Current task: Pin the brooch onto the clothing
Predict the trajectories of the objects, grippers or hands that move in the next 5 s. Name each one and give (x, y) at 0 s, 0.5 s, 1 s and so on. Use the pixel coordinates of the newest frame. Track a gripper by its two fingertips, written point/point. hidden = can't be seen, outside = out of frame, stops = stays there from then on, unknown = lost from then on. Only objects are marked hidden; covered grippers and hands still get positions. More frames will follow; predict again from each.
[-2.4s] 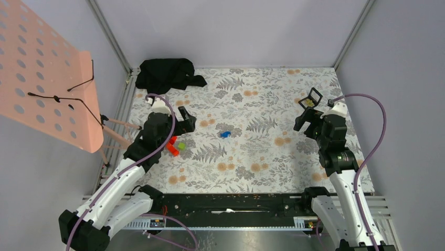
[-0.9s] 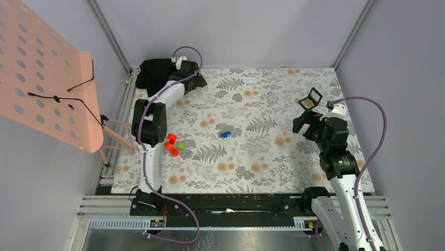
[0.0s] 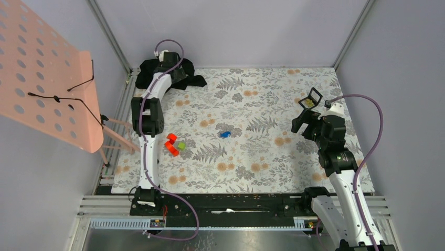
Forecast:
black floral T-shirt: (168, 75) (168, 75) (189, 79) (229, 107) (237, 118) (237, 119) (227, 94) (228, 106) (232, 135) stops
robot's left gripper: (168, 83)/(179, 77) (175, 82)/(176, 82) (203, 62)/(203, 61) (232, 79)/(232, 79) (238, 100)/(239, 100) (237, 104)/(237, 104) (212, 54)/(213, 54) (206, 93)/(206, 93) (207, 151)/(221, 155) (199, 145)/(214, 144) (201, 145)/(213, 142)
robot's right gripper: (293, 120)/(312, 126) (293, 120)/(311, 125) (287, 123)/(304, 127) (265, 130)/(279, 131) (253, 124)/(263, 125) (252, 112)/(259, 113) (274, 58)/(274, 58) (277, 102)/(277, 102) (267, 152)/(281, 156) (263, 138)/(276, 141) (258, 133)/(268, 135)

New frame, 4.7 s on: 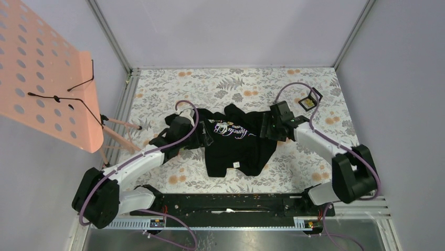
black floral T-shirt: (233, 137) (233, 137) (234, 135) (236, 91) (242, 99) (244, 103) (250, 72) (243, 103) (240, 120) stops
small blue toy: hidden hidden hidden (232, 146) hidden hidden (218, 161) (218, 168) (219, 179) stops
robot's left gripper: (198, 142)/(212, 140) (202, 146)/(212, 144) (211, 137)/(211, 137) (192, 61)/(192, 61) (183, 39)/(183, 39) (204, 39)/(204, 39) (182, 8)/(182, 8) (201, 129)/(201, 129) (188, 137)/(204, 134) (204, 132)/(218, 130) (211, 126)/(225, 122)
robot's right gripper: (261, 136)/(273, 138) (261, 134)/(266, 134) (279, 113)/(279, 113) (330, 61)/(330, 61) (376, 61)/(376, 61) (312, 49)/(312, 49) (332, 21)/(332, 21) (293, 132)/(293, 132) (290, 140)/(303, 148) (264, 151)/(280, 152) (251, 171)/(256, 170)

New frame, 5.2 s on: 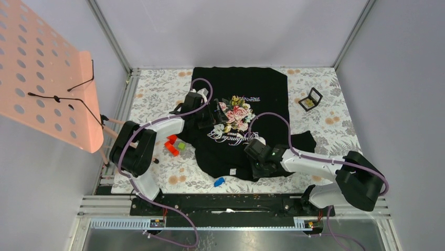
robot's left gripper: (213, 124)/(227, 119) (211, 120)/(226, 116) (210, 138)/(225, 135) (201, 131)/(217, 128) (196, 130)/(211, 128) (195, 131)/(210, 129) (195, 132)/(210, 128) (195, 131)/(210, 128) (195, 131)/(209, 128) (193, 130)/(208, 127) (199, 108)/(214, 111)
robot's right gripper: (254, 176)/(255, 176) (248, 165)/(261, 163) (272, 121)/(285, 124) (292, 94)/(304, 94) (301, 96)/(310, 93) (304, 99)/(311, 96) (305, 102)/(310, 100) (306, 102)/(311, 100) (309, 100)/(310, 100) (313, 100)/(313, 100) (308, 95)/(308, 95)

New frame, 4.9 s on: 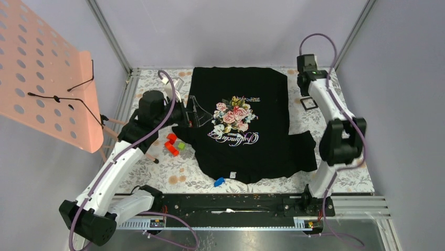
gold brooch: hidden (262, 125) (249, 132) (240, 139) (238, 143) (238, 144) (235, 140) (233, 137) (232, 135) (231, 134) (227, 131)
robot's left gripper: (196, 114)/(211, 115) (213, 120)/(224, 125) (225, 127)/(232, 134) (232, 135)/(234, 139) (235, 139)/(236, 140) (235, 141)/(235, 141) (233, 135)/(233, 135) (232, 133)/(232, 133) (231, 131)/(231, 131) (231, 132)/(231, 132) (224, 127)/(224, 127)
robot's right gripper: (313, 94)/(313, 94) (277, 118)/(277, 118) (247, 132)/(247, 132) (243, 137)/(243, 137) (242, 139)/(242, 139) (240, 138)/(242, 134) (238, 135)/(238, 130) (234, 136)/(235, 134) (232, 134)/(232, 134) (231, 136)/(232, 134) (243, 132)/(251, 129)

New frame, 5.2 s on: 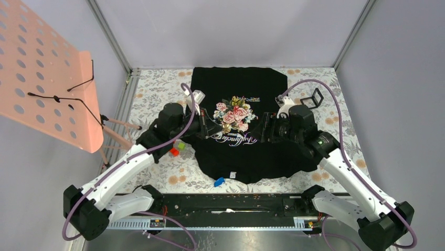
gold brooch: (225, 130) (230, 142) (229, 142) (229, 141) (229, 143) (232, 149) (237, 150) (240, 151) (242, 151) hidden hidden
robot's left gripper: (223, 128)/(223, 128) (228, 141)/(228, 141) (227, 141)/(227, 141) (226, 140)/(226, 140) (225, 141)/(225, 141) (231, 148)/(231, 148) (235, 149)/(235, 149) (238, 150)/(238, 150) (240, 152)/(240, 152) (244, 152)/(244, 152) (244, 153)/(244, 153)
robot's right gripper: (250, 134)/(262, 132) (252, 155)/(261, 154) (249, 156)/(255, 155) (251, 155)/(254, 154) (253, 154)/(253, 154) (251, 154)/(255, 153) (253, 156)/(256, 156) (254, 157)/(254, 157) (254, 154)/(254, 154) stops

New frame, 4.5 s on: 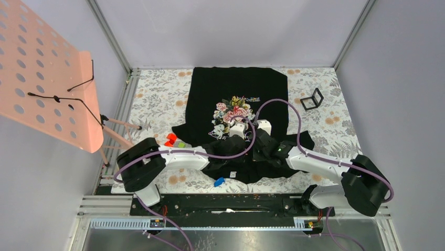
robot's right gripper: (254, 153)/(254, 153) (254, 153)/(254, 153) (250, 153)/(250, 153) (248, 157)/(248, 157) (255, 152)/(255, 152) (251, 153)/(251, 153) (246, 157)/(246, 157) (249, 149)/(259, 148) (257, 154)/(267, 154) (249, 154)/(255, 154) (248, 153)/(252, 153)

